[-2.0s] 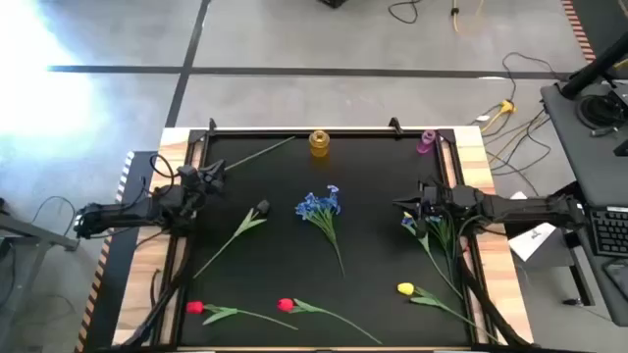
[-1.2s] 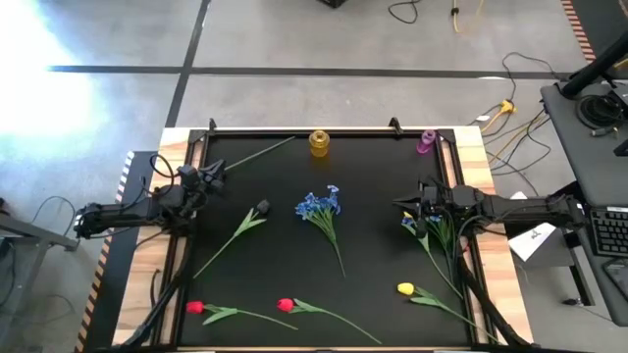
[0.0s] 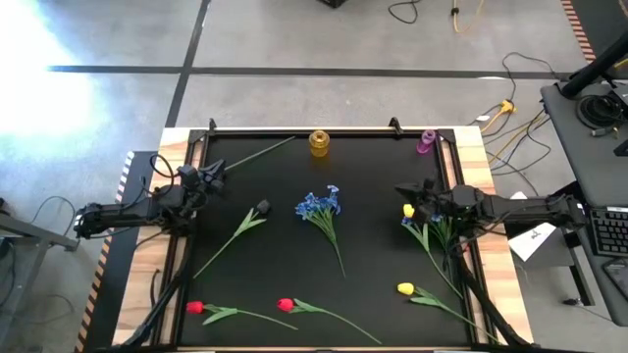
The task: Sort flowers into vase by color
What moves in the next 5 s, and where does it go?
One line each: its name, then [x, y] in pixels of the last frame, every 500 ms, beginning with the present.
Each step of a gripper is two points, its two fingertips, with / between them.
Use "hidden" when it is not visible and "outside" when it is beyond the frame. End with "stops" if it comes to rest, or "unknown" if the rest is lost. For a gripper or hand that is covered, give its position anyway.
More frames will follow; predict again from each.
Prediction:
blue flower bunch: [323, 220] [323, 220] [323, 220] [323, 220] [323, 220] [323, 220] [323, 220] [318, 173] [313, 126] [309, 92] [311, 104]
right gripper: [394, 186]/[394, 189] [397, 186]/[399, 193] [395, 184]/[401, 197] [392, 186]/[402, 198] [359, 196]/[365, 212] [319, 217]/[335, 214] [322, 226]/[331, 223] [318, 178]/[325, 175] [315, 131]/[320, 128] [312, 97]/[316, 94] [313, 109]/[317, 106]

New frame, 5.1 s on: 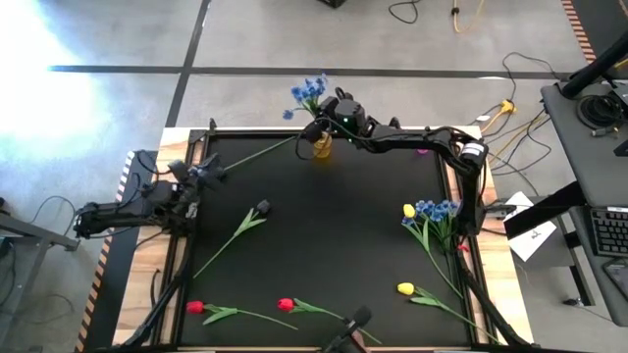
blue flower bunch: [439, 230] [439, 230] [439, 230] [439, 230] [439, 230] [435, 229] [416, 220] [397, 211] [392, 195] [397, 174] [401, 153]
yellow tulip: [426, 244] [426, 244] [426, 244] [426, 244] [426, 244] [423, 242] [407, 232] [391, 222] [384, 210] [383, 198] [382, 186]
left gripper: [216, 154]/[219, 157] [192, 140]/[195, 143] [210, 148]/[212, 151] [235, 153]/[236, 157] [251, 148]/[252, 151] [263, 144]/[264, 147] [260, 144]/[261, 147] [256, 144]/[257, 147] [254, 143]/[255, 146] [253, 140]/[254, 143] [252, 138]/[253, 141]
right gripper: [313, 112]/[317, 109] [314, 126]/[326, 114] [362, 178]/[371, 166] [396, 212]/[407, 202] [416, 224]/[429, 215] [429, 231]/[443, 224] [415, 222]/[425, 216] [400, 212]/[407, 208] [396, 197]/[401, 194] [399, 179]/[403, 176] [401, 160]/[405, 157]

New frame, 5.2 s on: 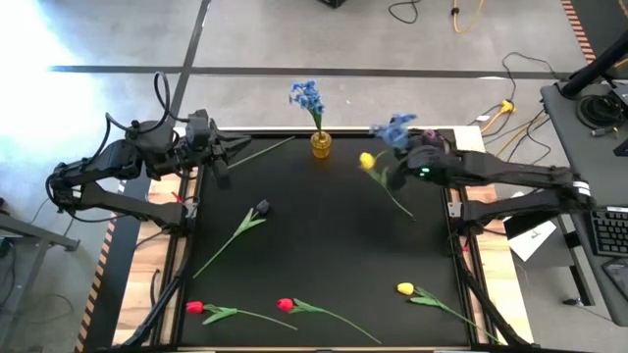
blue flower bunch: [403, 145] [407, 184] [390, 172] [360, 127] [336, 102] [324, 115] [325, 138] [331, 141] stops
yellow tulip: [382, 181] [379, 205] [378, 215] stops
black tulip with leaves: [238, 231] [238, 231] [238, 231] [238, 231] [238, 231] [238, 231] [238, 231] [238, 231] [238, 231] [241, 232] [286, 184]
left gripper: [251, 137]/[252, 140] [256, 139]/[257, 142] [259, 156]/[258, 159] [260, 183]/[257, 186] [258, 204]/[257, 208] [253, 212]/[259, 218] [248, 212]/[260, 221] [243, 215]/[257, 226] [243, 220]/[253, 227] [246, 224]/[250, 227] [286, 177]/[290, 180]
right gripper: [402, 153]/[406, 150] [409, 187]/[413, 184] [391, 175]/[394, 172] [356, 134]/[360, 131] [331, 114]/[335, 111] [324, 127]/[330, 119] [327, 147]/[338, 127] [353, 165]/[361, 143] [353, 186]/[362, 170] [346, 190]/[356, 176] [355, 181]/[364, 167]

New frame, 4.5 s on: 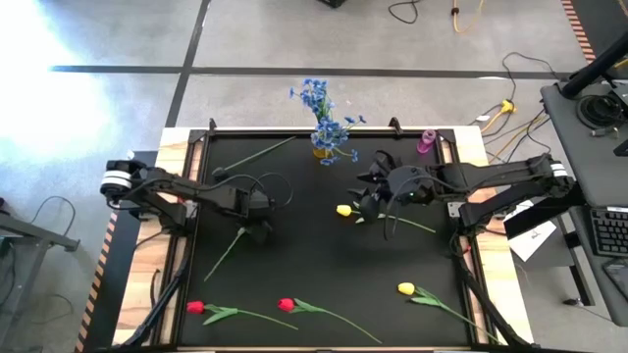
black tulip with leaves: [241, 232] [286, 184] [295, 143] [303, 102] [307, 100] [310, 108] [313, 116] [309, 116] stops
left gripper: [246, 224]/[250, 227] [286, 177]/[290, 180] [294, 136]/[298, 139] [302, 95]/[305, 98] [306, 94]/[310, 99] [310, 105]/[314, 110] [314, 115]/[318, 122] [282, 128]/[292, 142] [248, 152]/[261, 162] [237, 157]/[245, 167] [237, 155]/[240, 159]
right gripper: [346, 190]/[356, 176] [355, 181]/[364, 167] [357, 180]/[366, 164] [359, 178]/[368, 162] stops

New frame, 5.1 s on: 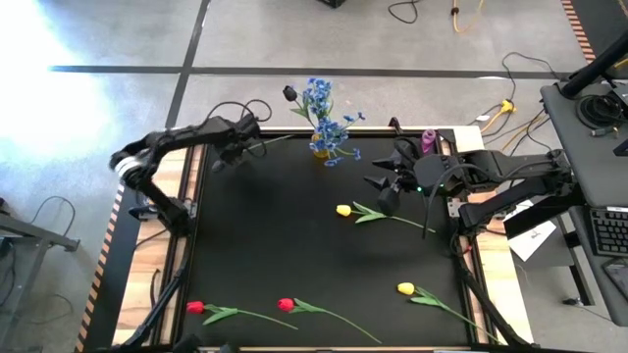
black tulip without leaves: [248, 151] [272, 180] [296, 234] [313, 255] [322, 267] [318, 262] [323, 222] [343, 135] [357, 67] [347, 80] [336, 92]
left gripper: [237, 154]/[239, 158] [250, 176]/[250, 180] [272, 217]/[270, 220] [288, 233]/[286, 236] [299, 241]/[294, 247] [296, 234]/[286, 248] [287, 223]/[277, 242] [277, 212]/[276, 228] [268, 203]/[274, 217] stops
right gripper: [363, 177]/[371, 163] [364, 176]/[372, 160] [327, 217]/[331, 202] [313, 243]/[320, 231] [306, 257]/[314, 249] [308, 255]/[313, 250] [319, 218]/[322, 215] [343, 130]/[345, 126] [360, 62]/[362, 58] [349, 75]/[351, 71] [337, 89]/[339, 85]

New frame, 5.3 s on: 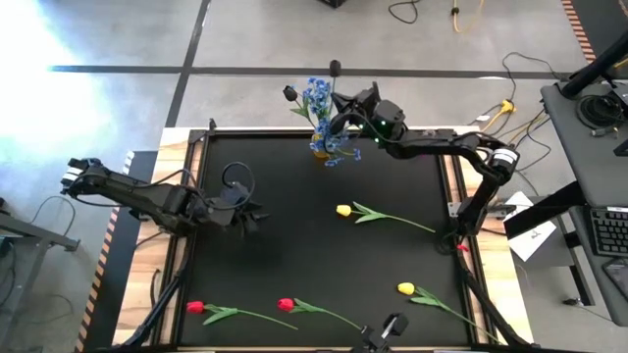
yellow tulip: [377, 216] [377, 216] [377, 216] [377, 216] [377, 216] [388, 201] [416, 148] [438, 103] [439, 104] [436, 109] [429, 118]
black tulip without leaves: [330, 100] [328, 116] [336, 126] stops
left gripper: [263, 205]/[269, 216] [250, 212]/[255, 225] [245, 214]/[250, 227] [245, 214]/[250, 227] [249, 215]/[254, 227] [253, 217]/[259, 230] [261, 219]/[266, 232] [269, 219]/[274, 232] [271, 217]/[276, 229] stops
right gripper: [331, 97]/[333, 93] [329, 112]/[339, 100] [368, 139]/[375, 124] [356, 212]/[362, 197] [360, 218]/[364, 206] [375, 195]/[377, 192] [411, 138]/[415, 137] [438, 94]/[442, 94] [440, 96]/[444, 96] [436, 103]/[440, 103] [428, 115]/[433, 115]

